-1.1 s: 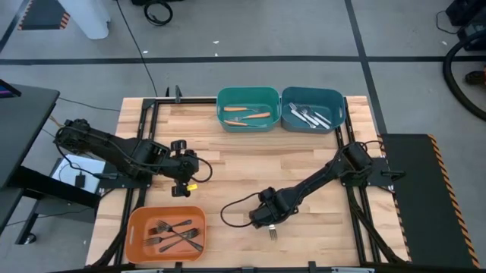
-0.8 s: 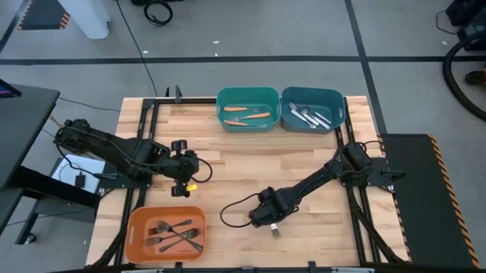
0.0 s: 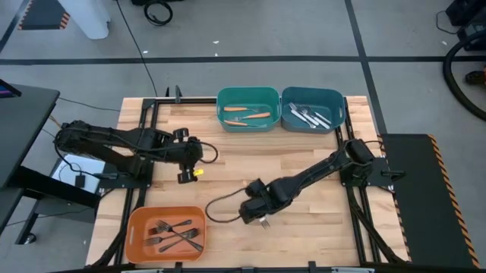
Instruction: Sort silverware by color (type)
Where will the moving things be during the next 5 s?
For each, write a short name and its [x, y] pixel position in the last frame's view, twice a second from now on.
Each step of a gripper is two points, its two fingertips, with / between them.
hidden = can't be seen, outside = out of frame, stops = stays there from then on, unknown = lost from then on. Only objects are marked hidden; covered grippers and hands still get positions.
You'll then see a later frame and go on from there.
orange-handled fork: [256, 205] [249, 126] [254, 103] [252, 117] [248, 119] stops
robot's left gripper: [197, 155]/[198, 160] [206, 140]/[207, 145] [204, 122]/[206, 127] [206, 115]/[209, 119] [184, 108]/[187, 111] [181, 118]/[184, 121] [192, 141]/[193, 145] [195, 152]/[195, 156] stops
robot's right gripper: [257, 208]/[258, 207] [254, 119]/[255, 118] [257, 107]/[258, 105] [259, 107]/[260, 102] [261, 88]/[263, 84] [277, 95]/[279, 90] [283, 123]/[283, 120] [284, 138]/[284, 135] [286, 144]/[286, 141] stops

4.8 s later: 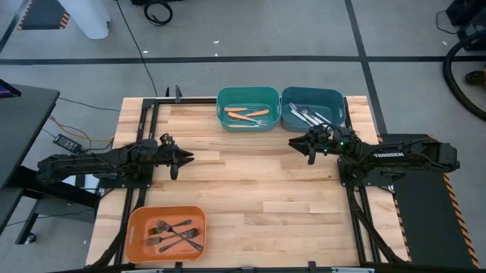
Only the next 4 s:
robot's right gripper: [289, 143]/[289, 140] [294, 138]/[294, 135] [315, 131]/[314, 126] [336, 132]/[334, 127] stops

